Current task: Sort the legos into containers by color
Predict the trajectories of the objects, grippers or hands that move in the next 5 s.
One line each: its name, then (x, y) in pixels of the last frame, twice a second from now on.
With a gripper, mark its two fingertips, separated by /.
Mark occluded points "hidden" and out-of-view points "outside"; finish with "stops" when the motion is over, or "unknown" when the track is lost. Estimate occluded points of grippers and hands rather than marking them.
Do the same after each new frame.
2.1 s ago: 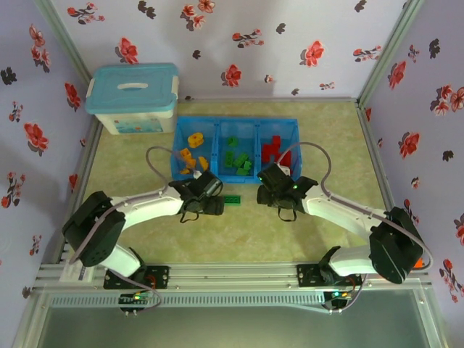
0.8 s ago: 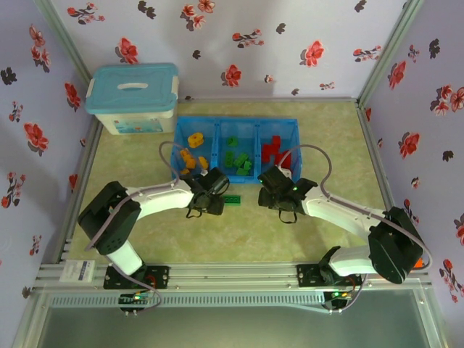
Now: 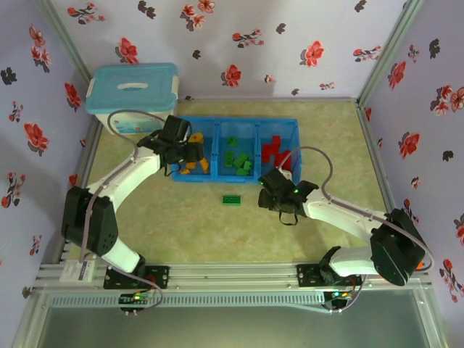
long green lego brick: (232, 200) (232, 200) (232, 200) hidden hidden hidden hidden (234, 156) stops
robot's left gripper: (183, 156)/(199, 153) (182, 148)/(202, 145) (173, 167)/(194, 164) (165, 190)/(185, 186) (162, 197)/(182, 193) (160, 198)/(181, 194) (159, 198)/(179, 195) (157, 200)/(177, 196) (155, 199)/(176, 196) (142, 187)/(166, 183) (128, 175)/(153, 172)
robot's right gripper: (265, 199)/(278, 201) (260, 199)/(279, 202) (239, 200)/(262, 201) (220, 202)/(246, 200) (223, 204)/(241, 202) (227, 200)/(241, 198) (229, 166)/(244, 164) (226, 152)/(245, 150) (229, 151)/(252, 149) (258, 152)/(286, 151) (300, 166)/(331, 168)

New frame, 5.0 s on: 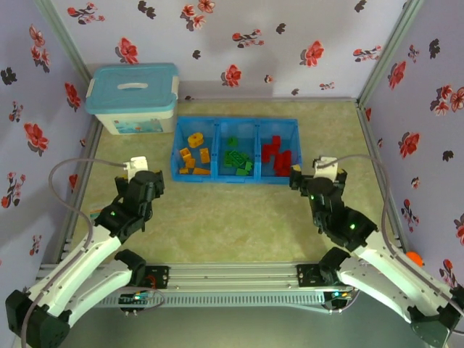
robot's left gripper: (128, 175)/(153, 172) (119, 183)/(146, 179) (113, 186)/(142, 179) (113, 193)/(141, 186) (110, 193)/(139, 184) (109, 190)/(137, 181) (109, 186)/(136, 176) (107, 186)/(134, 175) (112, 183)/(139, 174) (111, 179)/(137, 170) (111, 178)/(138, 168)
robot's right gripper: (299, 166)/(330, 168) (320, 179)/(351, 186) (324, 183)/(354, 191) (319, 188)/(348, 194) (328, 184)/(356, 194) (329, 180)/(356, 191) (325, 176)/(352, 186) (322, 174)/(348, 182) (316, 171)/(342, 178) (318, 169)/(345, 176) (329, 167)/(354, 178)

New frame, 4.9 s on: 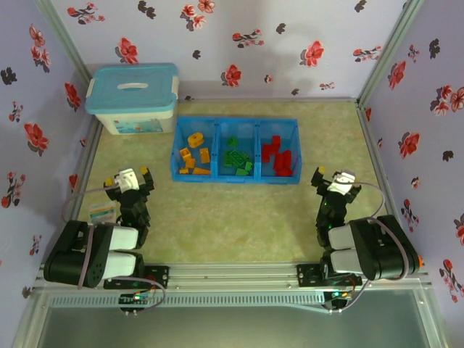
robot's left gripper: (113, 177)/(140, 168) (111, 177)/(138, 168) (108, 179)/(134, 169) (129, 169)/(156, 168) (130, 168)/(157, 167) (122, 158)/(148, 155) (125, 162)/(150, 159) (129, 161)/(154, 160) stops
robot's right gripper: (326, 167)/(351, 177) (321, 166)/(346, 174) (314, 165)/(339, 171) (313, 162)/(338, 168) (320, 155)/(344, 163) (319, 159)/(343, 166) (312, 159)/(336, 164) stops

